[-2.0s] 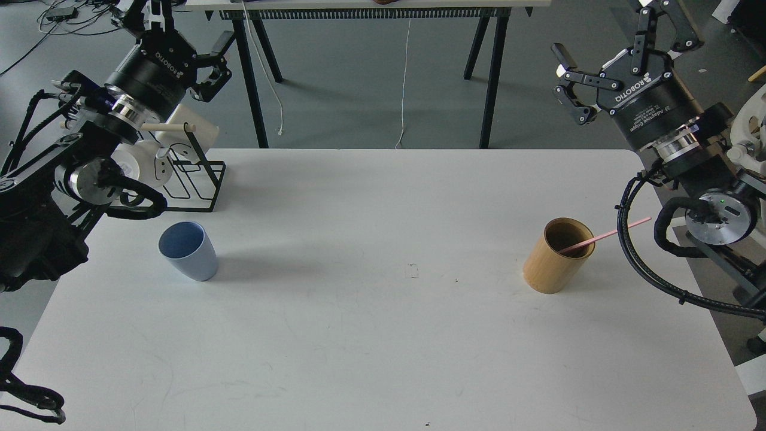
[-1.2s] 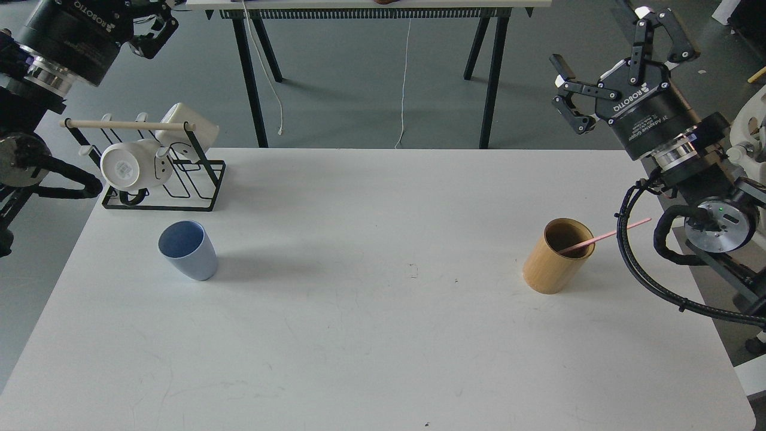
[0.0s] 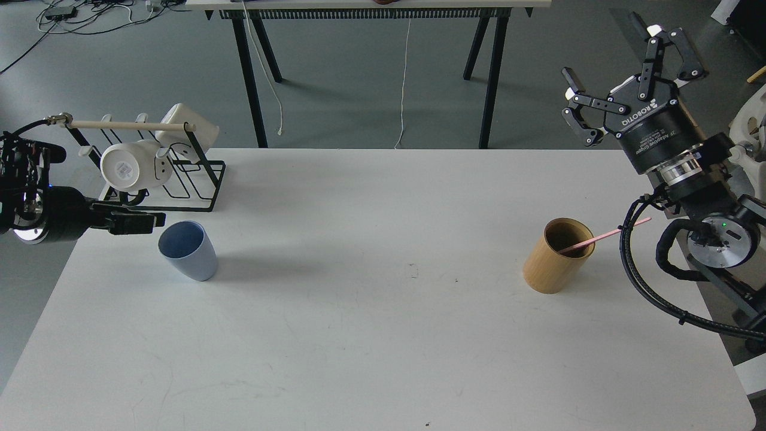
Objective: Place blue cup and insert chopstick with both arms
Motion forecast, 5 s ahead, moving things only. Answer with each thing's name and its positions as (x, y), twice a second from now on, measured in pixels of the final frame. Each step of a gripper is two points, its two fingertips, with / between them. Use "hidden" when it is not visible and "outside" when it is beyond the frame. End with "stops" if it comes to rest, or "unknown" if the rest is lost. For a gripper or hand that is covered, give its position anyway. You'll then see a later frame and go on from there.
blue cup: (188, 251) (188, 251) (188, 251) (193, 247) (220, 227) (363, 197) (427, 235) (428, 245) (422, 253) (419, 259) (419, 259)
robot's left gripper: (158, 219)/(116, 208) (176, 235)/(137, 227) (181, 238)/(155, 233) (167, 230)/(166, 230) (190, 210)/(190, 210) (348, 179)/(348, 179) (415, 209)/(414, 209) (413, 222)/(412, 221) (411, 228)/(407, 224) (411, 234)/(394, 219) (377, 142)/(354, 165)
robot's right gripper: (632, 14)/(568, 65) (636, 21)/(573, 71) (640, 23)/(577, 72) (646, 29)/(582, 77) (655, 22)/(590, 70) (707, 9)/(636, 57) (706, 16)/(636, 63) (704, 22)/(635, 68) (704, 21)/(635, 68) (704, 22)/(635, 68) outside/(725, 20)

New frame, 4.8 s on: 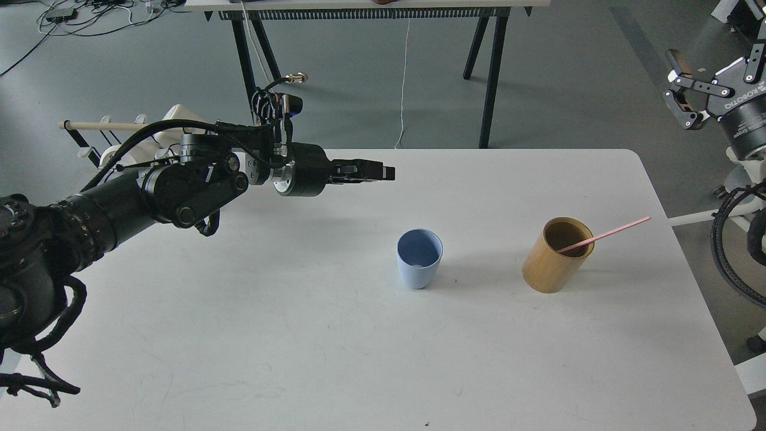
pink chopstick: (594, 239) (594, 239) (594, 239) (594, 239) (594, 239) (594, 239) (594, 239) (596, 238) (634, 199) (644, 125) (506, 161)
robot's left gripper: (394, 179)/(362, 180) (342, 54)/(352, 100) (287, 32)/(316, 80) (283, 45)/(311, 92) (286, 50)/(313, 96) (285, 57)/(313, 102) (284, 62)/(312, 108) (284, 67)/(312, 112) (285, 74)/(312, 118) (281, 82)/(307, 125) (290, 89)/(316, 131)
robot's right gripper: outside/(672, 47) (749, 33)/(756, 67) (686, 158)/(714, 172) (624, 213)/(645, 224) (618, 230)/(632, 236) (617, 224)/(625, 228) (614, 222)/(618, 224) (617, 216)/(618, 216) (667, 176)/(667, 176) (685, 86)/(685, 86) (505, 128)/(506, 128)

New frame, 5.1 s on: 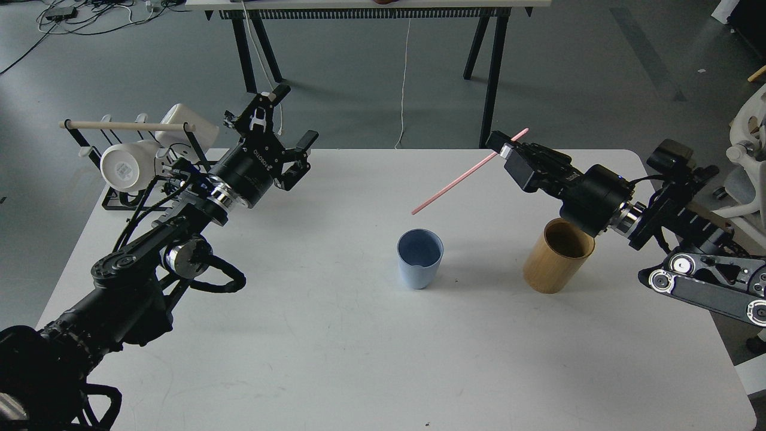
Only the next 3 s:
pink chopstick: (470, 171) (469, 200) (438, 224) (436, 229) (434, 234) stops
robot's left gripper: (291, 93)/(316, 135) (294, 96)/(319, 139) (297, 97)/(322, 140) (298, 98)/(323, 140) (278, 67)/(306, 112) outside/(209, 32) outside/(217, 46)
robot's right gripper: (492, 136)/(492, 136) (486, 167)/(487, 167) (441, 196)/(458, 189) (451, 175)/(478, 169) outside/(569, 44) (561, 20)/(517, 82) (548, 46)/(506, 101)

